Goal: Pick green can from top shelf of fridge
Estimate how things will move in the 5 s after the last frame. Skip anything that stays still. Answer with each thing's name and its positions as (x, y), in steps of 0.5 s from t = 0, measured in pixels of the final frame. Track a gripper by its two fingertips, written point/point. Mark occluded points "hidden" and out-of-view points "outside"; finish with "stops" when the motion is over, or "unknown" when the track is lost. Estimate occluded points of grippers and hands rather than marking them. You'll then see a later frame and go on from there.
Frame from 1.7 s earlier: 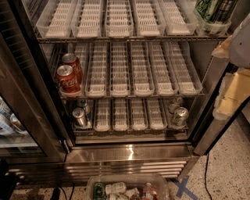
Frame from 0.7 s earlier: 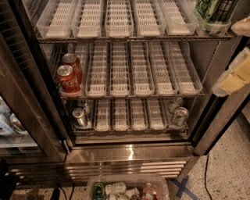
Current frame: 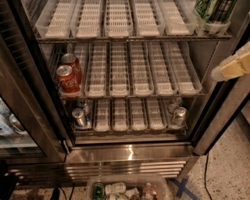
robot gripper with yellow fingers: (214, 75)/(248, 17) (210, 75)/(248, 20) (205, 75)/(248, 23) (199, 74)/(248, 25) (196, 72)/(248, 25) (195, 68)/(248, 24) (192, 60)/(248, 21) (190, 50)/(245, 18) (191, 41)/(243, 15) (192, 32)/(241, 12) (196, 23)/(239, 9)

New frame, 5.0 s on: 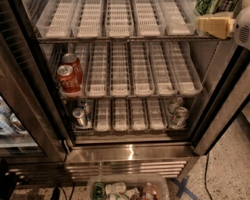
robot gripper with yellow fingers: (196, 23)/(239, 9) (200, 18)/(239, 7) (201, 16)/(239, 6) (201, 15)/(238, 6) (201, 12)/(238, 4) (200, 12)/(236, 4) (200, 13)/(233, 6) (203, 13)/(232, 6) (204, 12)/(231, 7) (204, 12)/(231, 7) (204, 9)/(231, 3)

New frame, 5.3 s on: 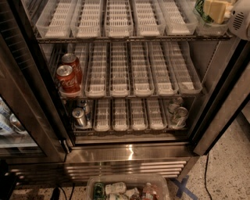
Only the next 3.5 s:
green can: (214, 3) (214, 1) (214, 2) (216, 6) (214, 15) (205, 19) (182, 30) (163, 40)
robot gripper with yellow fingers: (204, 6)/(231, 0) (204, 1)/(231, 0) (201, 0)/(229, 0) (206, 5)/(231, 2) (200, 15)/(226, 7) (190, 21)/(216, 12) (168, 37)/(193, 26) (150, 48)/(174, 34)

